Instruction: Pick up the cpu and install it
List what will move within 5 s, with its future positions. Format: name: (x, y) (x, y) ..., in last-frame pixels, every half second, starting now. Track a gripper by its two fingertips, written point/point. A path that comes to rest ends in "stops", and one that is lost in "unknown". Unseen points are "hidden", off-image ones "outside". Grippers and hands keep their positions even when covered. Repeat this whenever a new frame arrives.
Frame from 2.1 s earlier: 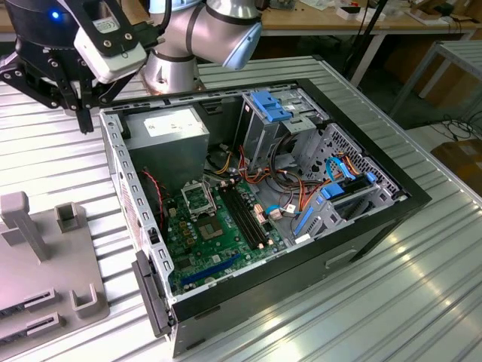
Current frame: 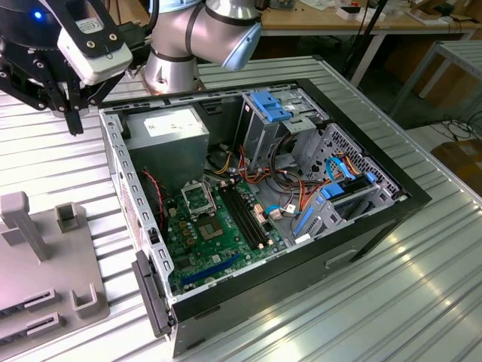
gripper: (77, 129)/(76, 129) (76, 129)/(76, 129) (76, 129)/(75, 129) (71, 130)/(71, 130) (61, 131)/(61, 131) (52, 133)/(52, 133) (14, 145)/(13, 145) (12, 145)/(11, 146) (12, 146)/(11, 146) (10, 146)/(9, 146) outside

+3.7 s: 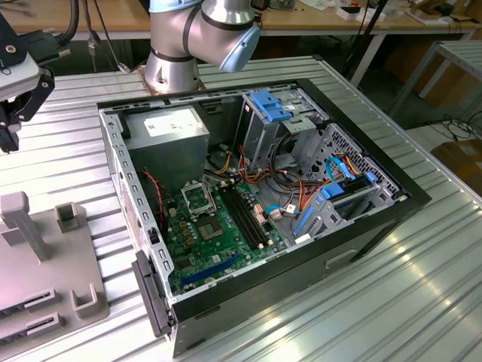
gripper: (12, 146)/(11, 146) (11, 146)/(11, 146) (8, 146)/(8, 146) outside outside outside outside outside outside outside outside

